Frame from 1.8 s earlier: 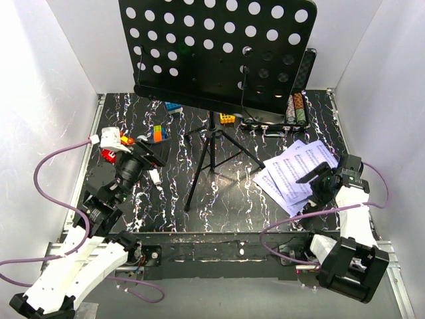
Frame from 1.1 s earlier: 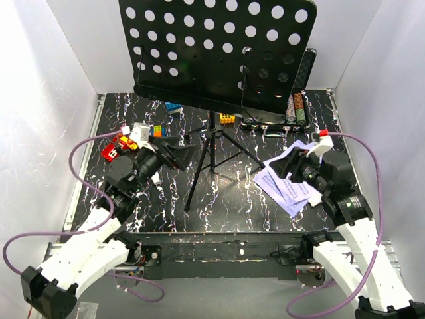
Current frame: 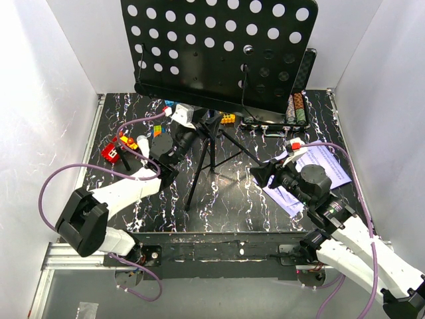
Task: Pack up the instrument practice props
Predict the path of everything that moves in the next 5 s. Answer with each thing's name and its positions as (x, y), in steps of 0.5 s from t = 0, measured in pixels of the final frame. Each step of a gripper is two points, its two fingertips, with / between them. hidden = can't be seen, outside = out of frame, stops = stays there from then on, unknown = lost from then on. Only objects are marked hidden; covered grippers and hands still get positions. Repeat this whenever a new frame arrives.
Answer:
black perforated music stand: (216, 82) (215, 82) (215, 84) (218, 89) (209, 91) (205, 92) (201, 92) (197, 93) stops
robot's left gripper: (209, 107)/(222, 113) (214, 104)/(219, 107) (214, 106)/(219, 108) (216, 111)/(220, 113) (208, 112)/(214, 114) (203, 112)/(209, 114) (201, 113)/(206, 115) (197, 113)/(203, 115) stops
robot's right gripper: (250, 168)/(262, 163) (246, 170)/(259, 166) (232, 148)/(246, 149) (220, 132)/(228, 142) (216, 134)/(220, 144) (209, 137)/(212, 144) (207, 139)/(208, 142) (204, 139)/(206, 141) (206, 138)/(209, 137) (203, 142)/(212, 147) (205, 138)/(207, 145)

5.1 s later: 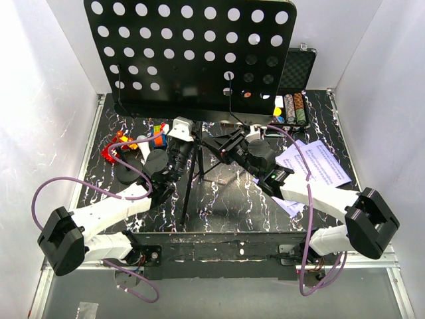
black perforated music stand: (195, 94) (195, 94) (194, 94) (191, 95) (190, 95) stops
robot's right gripper: (205, 139)/(206, 143) (203, 137)/(206, 144) (203, 140)/(204, 144) (203, 139)/(205, 141) (206, 135)/(208, 134) (199, 143)/(205, 147) (200, 138)/(203, 144) (199, 139)/(201, 145) (198, 139)/(200, 144) (199, 139)/(200, 142) (197, 142)/(198, 146)

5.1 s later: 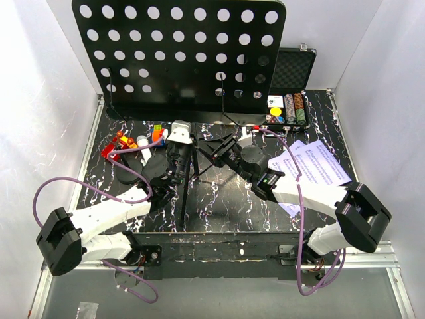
robot's right gripper: (197, 142)/(199, 145) (198, 142)/(200, 144) (197, 145)/(202, 142) (198, 147)/(201, 142) (194, 156)/(204, 141) (209, 154)/(225, 146) (208, 151)/(216, 156) (200, 142)/(205, 147) (200, 144)/(203, 147) (199, 145)/(200, 145) (195, 147)/(198, 144)

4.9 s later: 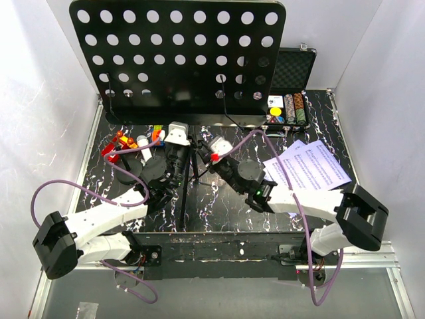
black perforated music stand: (185, 99) (187, 102) (186, 102) (156, 110) (153, 116) (136, 121) (127, 126) (138, 126) (143, 125) (144, 124) (147, 123)
robot's left gripper: (188, 119)/(194, 120) (190, 121)/(195, 122) (191, 121)/(197, 123) (174, 130)/(180, 131) (173, 136)/(178, 136) (165, 142)/(171, 142) (162, 144)/(167, 145) (167, 143)/(172, 144) (165, 144)/(176, 146) (165, 139)/(178, 142) (166, 133)/(172, 135)
robot's right gripper: (196, 146)/(199, 144) (197, 149)/(199, 146) (208, 166)/(225, 147) (226, 185)/(242, 175) (200, 172)/(216, 158) (187, 180)/(197, 162) (184, 167)/(195, 150) (181, 159)/(184, 154) stops

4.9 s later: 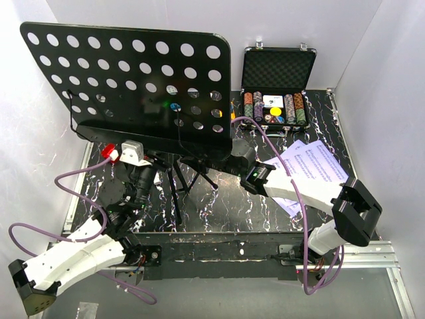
black perforated music stand: (145, 124) (153, 122) (141, 125) (123, 132) (117, 136) (120, 136) (130, 131) (138, 127) (160, 114) (179, 107) (198, 111)
robot's left gripper: (165, 134)/(174, 136) (170, 131)/(174, 132) (161, 135)/(165, 136) (148, 140)/(152, 141) (146, 143)/(151, 143) (148, 145)/(152, 146) (154, 143)/(159, 144) (159, 142)/(164, 143) (177, 130)/(182, 132) (193, 130)/(198, 133) (205, 142)/(211, 145)
robot's right gripper: (180, 158)/(182, 155) (182, 158)/(183, 155) (180, 168)/(189, 152) (166, 180)/(175, 162) (148, 176)/(163, 158) (148, 172)/(156, 162) (151, 170)/(164, 158) (154, 170)/(163, 160) (173, 165)/(182, 155) (189, 179)/(198, 170) (201, 192)/(210, 185)

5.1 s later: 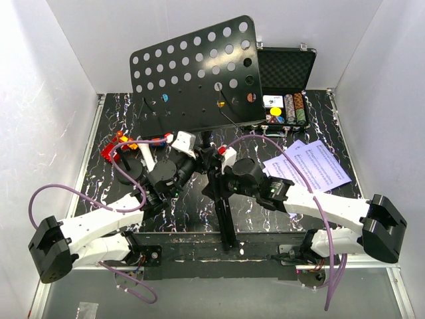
black perforated music stand: (203, 112) (211, 108) (219, 105) (210, 131) (209, 146) (212, 148) stops
robot's left gripper: (206, 143)/(212, 145) (214, 138)/(220, 140) (214, 129)/(220, 131) (202, 147)/(203, 148) (205, 150)/(206, 151) (212, 154)/(213, 155) (208, 152)/(216, 156) (201, 145)/(223, 157) (192, 146)/(216, 156) (182, 149)/(206, 157) (164, 156)/(190, 157)
robot's right gripper: (202, 192)/(210, 186) (207, 187)/(215, 183) (205, 181)/(213, 178) (205, 200)/(213, 200) (206, 201)/(214, 201) (209, 201)/(217, 202) (209, 200)/(217, 202) (210, 196)/(217, 198) (207, 191)/(218, 193) (218, 188)/(235, 189) (242, 182)/(259, 176)

